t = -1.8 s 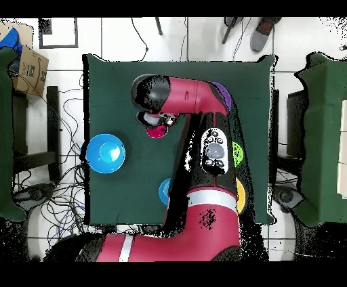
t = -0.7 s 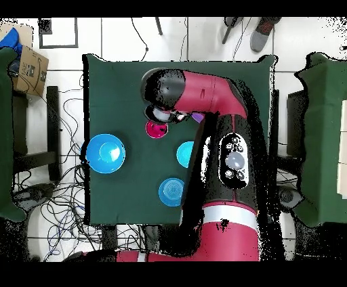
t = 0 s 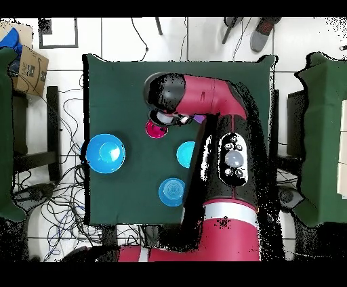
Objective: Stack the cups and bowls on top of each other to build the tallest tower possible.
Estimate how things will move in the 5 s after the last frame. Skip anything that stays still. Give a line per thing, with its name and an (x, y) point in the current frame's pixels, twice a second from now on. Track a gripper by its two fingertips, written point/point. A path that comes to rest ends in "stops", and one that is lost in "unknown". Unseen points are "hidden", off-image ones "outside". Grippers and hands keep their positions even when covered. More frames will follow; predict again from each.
gripper: (170, 114)/(181, 119) (174, 111)/(185, 116) (175, 107)/(185, 112) (175, 106)/(185, 111) (178, 109)/(188, 113) (175, 110)/(186, 114) (177, 108)/(188, 112) (180, 113)/(191, 117) (181, 128)/(192, 133) (179, 133)/(190, 137) (179, 134)/(190, 138)

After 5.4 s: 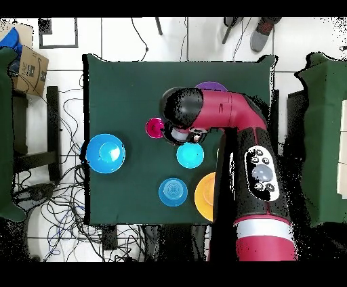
gripper: (180, 135)/(191, 139) (185, 133)/(195, 137) (187, 128)/(197, 133) (180, 130)/(190, 134) (175, 135)/(185, 139) (177, 137)/(186, 141) (178, 134)/(188, 138) (180, 139)/(189, 143) (180, 143)/(189, 147) stops

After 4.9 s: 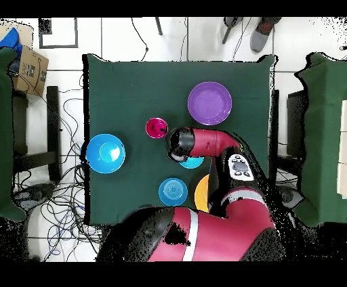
light blue cup: (191, 155) (195, 156) (197, 156) (201, 153) (203, 154) (206, 154) (210, 153) (214, 152) (219, 149) (225, 147) (230, 148)
gripper: (179, 146)/(188, 149) (187, 146)/(188, 147) (188, 146)/(188, 146) (191, 146)/(191, 146) (192, 148)/(192, 148) (195, 149)/(195, 149) (199, 148)/(199, 148) (203, 145)/(203, 145) (208, 138)/(208, 138) (214, 138)/(214, 138) (220, 140)/(220, 140)

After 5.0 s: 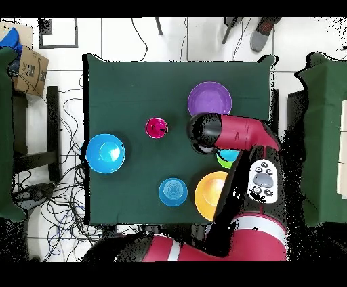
light blue cup: (230, 148) (233, 150) (235, 151) (236, 152) (237, 153) (238, 153) (237, 154) (232, 156) stops
gripper: (219, 139)/(219, 139) (222, 140)/(222, 140) (223, 142)/(223, 142) (224, 143)/(224, 143) (225, 144)/(225, 144) (227, 144)/(227, 144) (226, 146)/(226, 146) (222, 143)/(231, 148) stops

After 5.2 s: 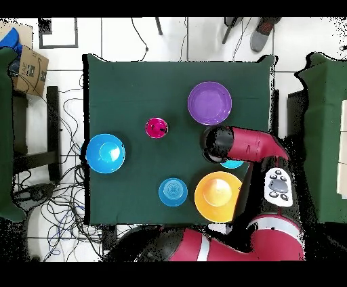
gripper: (220, 144)/(230, 149) (216, 143)/(225, 147) (211, 144)/(220, 148) (207, 148)/(217, 152) (205, 149)/(215, 153) (207, 152)/(217, 156) (208, 154)/(218, 159) (208, 156)/(218, 161) (207, 159)/(216, 163) (206, 158)/(216, 162) (205, 156)/(214, 160)

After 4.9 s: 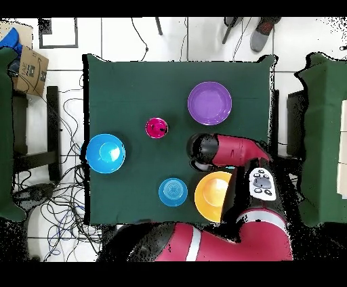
gripper: (205, 156)/(214, 160) (203, 154)/(213, 159) (202, 154)/(211, 158) (202, 154)/(211, 158) (202, 159)/(212, 163) (202, 166)/(212, 171) (201, 169)/(211, 174) (201, 168)/(210, 173) stops

